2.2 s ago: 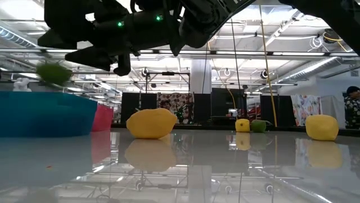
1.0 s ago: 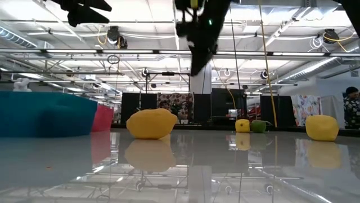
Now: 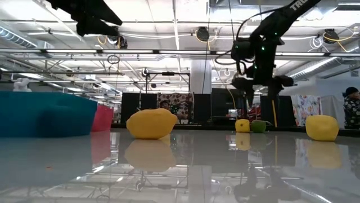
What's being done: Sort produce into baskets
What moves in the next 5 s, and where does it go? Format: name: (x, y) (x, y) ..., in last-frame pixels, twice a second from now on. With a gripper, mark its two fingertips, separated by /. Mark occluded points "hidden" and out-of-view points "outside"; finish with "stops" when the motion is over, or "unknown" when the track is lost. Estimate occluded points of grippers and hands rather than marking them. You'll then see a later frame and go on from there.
green lime: (258, 126) (258, 126) (258, 126) (257, 123) (255, 121) (223, 90) (136, 56) (69, 57) hidden hidden hidden
robot's left gripper: (118, 34)/(122, 24) (121, 35)/(124, 25) (121, 35)/(124, 24) (121, 34)/(124, 23) (121, 33)/(123, 22) (117, 19)/(118, 8) (116, 31)/(118, 21) (115, 34)/(116, 22) (115, 33)/(117, 21) (118, 40)/(119, 29) (137, 69)/(141, 63)
robot's right gripper: (250, 107)/(266, 107) (248, 115)/(263, 117) (251, 120)/(265, 121) (251, 124)/(264, 126) (251, 128)/(262, 129) (221, 93)/(230, 99) (138, 46)/(145, 60) (51, 53)/(67, 66) (34, 57)/(61, 75) (47, 59)/(73, 75) (177, 44)/(189, 44)

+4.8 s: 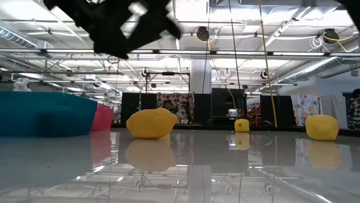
green lime: hidden hidden hidden hidden hidden hidden (157, 73) (111, 26) (59, 23) (48, 62) (47, 89)
robot's left gripper: (128, 59)/(131, 50) (150, 91)/(160, 84) (159, 106)/(172, 102) (157, 123)/(171, 120) (158, 128)/(171, 126) (161, 123)/(171, 121) (163, 77)/(170, 72) (114, 34)/(111, 19) (60, 29)/(51, 8) (49, 83)/(47, 77) (53, 91)/(52, 87)
robot's right gripper: (100, 46)/(120, 55) (225, 42)/(236, 41) (254, 58)/(265, 56) (253, 56)/(262, 53) (245, 56)/(255, 54) (237, 54)/(247, 54) (217, 46)/(229, 49) (171, 10)/(187, 27) outside/(183, 10) outside/(173, 19) outside/(174, 18)

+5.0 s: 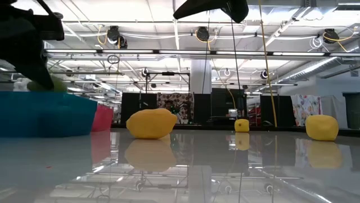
yellow lemon: (151, 123) (151, 123) (151, 123) (151, 123) (151, 123) (151, 123) (151, 123) (151, 123) (151, 123) (151, 123) (153, 103)
robot's left gripper: (53, 91)/(52, 87) (72, 80)/(71, 70) (108, 28)/outside (127, 37)/(96, 5) (139, 29)/outside (148, 53)/(114, 34) (161, 94)/(155, 84) (167, 103)/(164, 98) (162, 127)/(158, 131) (162, 128)/(157, 131) (165, 119)/(161, 119)
robot's right gripper: outside/(174, 18) outside/(174, 19) outside/(175, 16) (181, 6)/(195, 23) stops

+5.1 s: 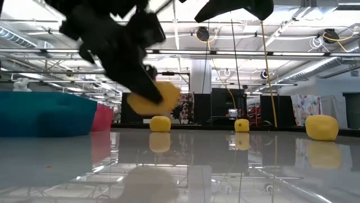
yellow lemon: (154, 99) (11, 14) hidden hidden hidden hidden hidden hidden hidden hidden hidden
robot's left gripper: (165, 105)/(158, 100) (27, 34)/outside outside outside outside outside outside outside outside outside outside
robot's right gripper: (181, 4)/(195, 22) (181, 4)/(196, 22) (180, 6)/(194, 23) (175, 18)/(189, 31) (175, 20)/(188, 33) (178, 13)/(192, 28) outside/(261, 25) outside outside outside outside

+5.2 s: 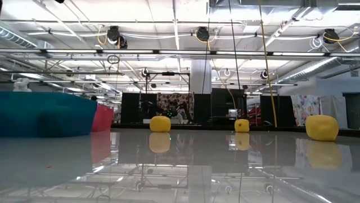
robot's left gripper: outside outside outside (101, 19)/outside (102, 23)/outside (103, 22)/outside (104, 20)/outside (105, 19)/outside (106, 17)/outside (113, 18)/outside (141, 48)/(130, 34)
robot's right gripper: outside outside outside (273, 61)/(295, 81) outside outside outside outside outside outside/(56, 19) (179, 9)/(208, 30)

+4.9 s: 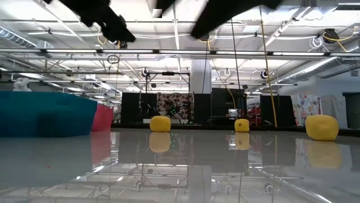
robot's left gripper: (134, 40)/(120, 24) (162, 71)/(162, 66) (160, 90)/(164, 86) (172, 107)/(173, 107) (172, 110)/(172, 110) (173, 110)/(173, 109) (172, 111)/(168, 112) (176, 102)/(173, 105) (170, 104)/(167, 109) (162, 119)/(159, 126) (161, 122)/(158, 130)
robot's right gripper: (156, 16)/(188, 39) (239, 28)/(257, 35) (250, 48)/(259, 44) (281, 67)/(288, 60) (289, 74)/(298, 70) (286, 74)/(295, 71) (267, 77)/(278, 75) (251, 71)/(262, 71) (247, 71)/(259, 72) (245, 69)/(258, 71) (232, 57)/(247, 63)

